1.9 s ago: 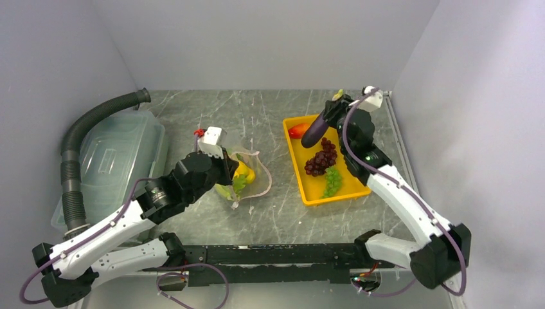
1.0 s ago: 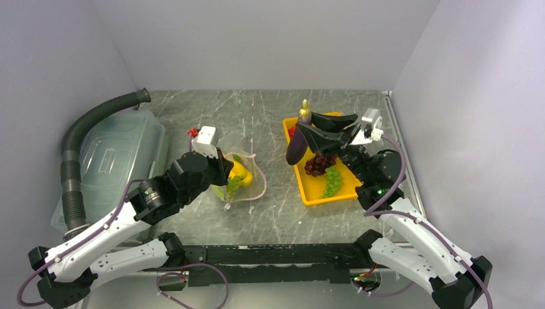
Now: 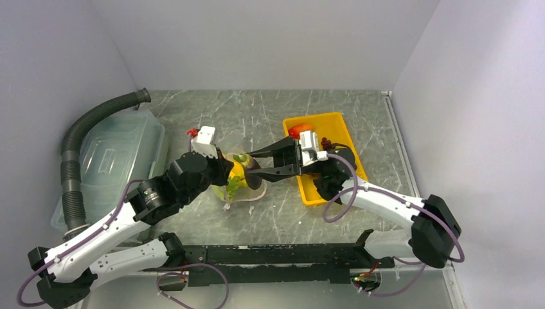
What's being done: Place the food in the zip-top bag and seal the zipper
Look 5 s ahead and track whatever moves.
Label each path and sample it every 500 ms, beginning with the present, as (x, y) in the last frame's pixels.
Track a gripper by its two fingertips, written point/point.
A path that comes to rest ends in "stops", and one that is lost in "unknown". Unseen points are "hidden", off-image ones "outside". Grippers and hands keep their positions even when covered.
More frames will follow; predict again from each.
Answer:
purple eggplant: (250, 171) (241, 169) (242, 167) (249, 189) stops
robot's right gripper: (245, 170)/(244, 156) (234, 176)/(231, 163) (235, 176)/(232, 162) (244, 189)/(234, 156) (256, 194)/(246, 160) (272, 206)/(261, 172) (280, 219)/(269, 187) (287, 220)/(278, 185) (283, 192)/(288, 162) (282, 164)/(300, 150) (260, 186)/(277, 171)

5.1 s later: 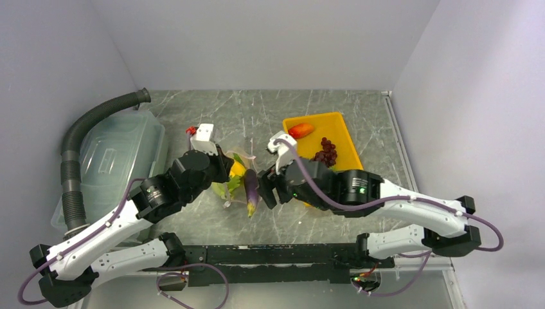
purple eggplant: (251, 190) hidden hidden hidden hidden hidden hidden hidden (243, 143) (242, 144) (241, 147)
clear zip-top bag: (237, 175) (234, 174) (233, 173) (231, 172) (229, 170) (229, 170) (232, 169) (241, 168) (249, 165) stops
yellow bananas: (237, 171) (235, 169) (233, 167) (232, 166) (231, 170) (231, 171) (234, 170) (239, 167) (243, 164) stops
green leafy vegetable: (227, 186) (226, 186) (225, 185) (224, 184) (221, 186) (220, 187) (224, 187) (236, 186) (246, 183) stops
robot's left gripper: (233, 160)/(233, 160) (232, 159)/(232, 159) (231, 158)/(231, 158) (229, 159)/(229, 159) (228, 159)/(228, 159) (229, 161)/(229, 161) (235, 166)/(235, 166) (241, 170)/(241, 170) (248, 170)/(248, 170) (248, 170)/(248, 170) (244, 166)/(244, 166)
robot's right gripper: (257, 188)/(275, 174) (248, 203)/(265, 190) (242, 208)/(259, 196) (247, 204)/(259, 196) (258, 195)/(260, 194) (254, 187)/(257, 185) (252, 174)/(255, 172) (254, 165)/(258, 163) (256, 152)/(260, 151) (252, 152)/(260, 149) (251, 148)/(266, 144)

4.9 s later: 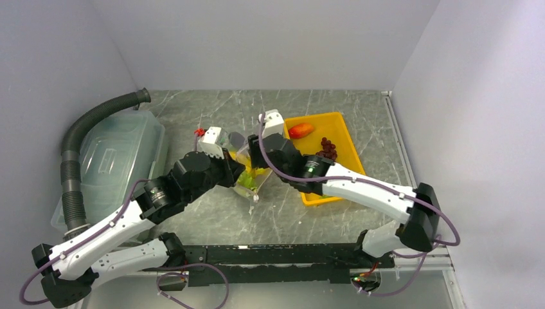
purple eggplant: (240, 147) (247, 151) (253, 155) (257, 157) stops
red-orange mango: (300, 131) (300, 131) (300, 131) (300, 131) (300, 131) (300, 131) (301, 131) (303, 130) (304, 127) (303, 123) (285, 142)
green leafy vegetable: (245, 181) (240, 184) (235, 187) stops
robot's right gripper: (250, 150)/(264, 145) (276, 150)/(292, 144) (302, 142)/(323, 139) (303, 133)/(324, 134) (301, 127)/(319, 135) (297, 126)/(312, 137) (296, 126)/(309, 138) (299, 128)/(308, 137) (303, 119)/(313, 127) (299, 122)/(311, 126) (281, 146)/(293, 141)

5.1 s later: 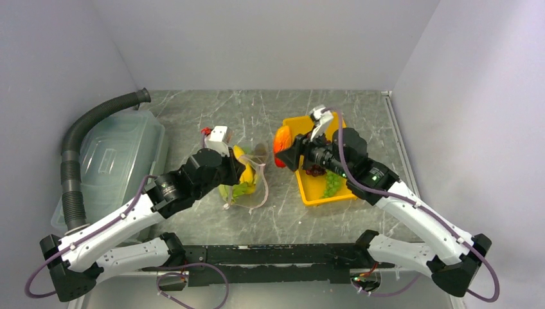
red-orange mango: (282, 146) (266, 183) (257, 189) (254, 181) (252, 170) (251, 178) (250, 191) stops
robot's right gripper: (277, 153)/(289, 146) (265, 193)/(273, 180) (257, 199)/(265, 187) (253, 189)/(264, 178) (248, 172)/(261, 164) (244, 171)/(264, 159) (251, 168)/(271, 156) (259, 177)/(272, 167) (281, 176)/(297, 167) (276, 192)/(284, 184) (255, 201)/(265, 189)

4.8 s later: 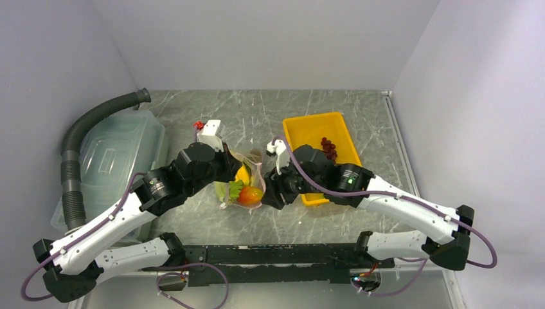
purple eggplant: (255, 163) hidden hidden hidden (253, 161) hidden hidden (242, 149) (248, 157) stops
red-orange mango: (250, 195) (250, 194) (250, 193) (251, 194) (251, 184) (246, 173) (241, 162) hidden (238, 171) stops
robot's right gripper: (262, 200)/(271, 190) (249, 196)/(261, 183) (250, 193)/(262, 182) (257, 190)/(258, 189) (258, 183)/(261, 179) (251, 174)/(256, 170) (244, 165)/(249, 162) (238, 162)/(254, 156) (244, 161)/(261, 153) (274, 157)/(294, 149) (306, 144)/(330, 144)

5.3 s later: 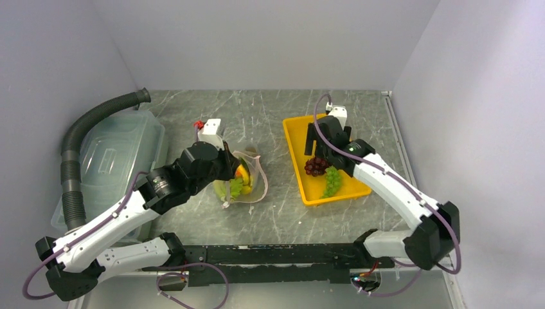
dark red grape bunch: (321, 159) (321, 159) (320, 159) (320, 155) (319, 147) (310, 148) (292, 163) (275, 181) (265, 182) (257, 180) (249, 177)
robot's right gripper: (311, 146)/(334, 148) (312, 154)/(333, 158) (314, 158)/(328, 162) (318, 157)/(320, 158) (322, 140)/(325, 141) (310, 142)/(313, 142) (292, 163)/(294, 161) (280, 184)/(280, 181) (258, 187)/(259, 184) (245, 177)/(247, 175) (239, 173)/(241, 171)

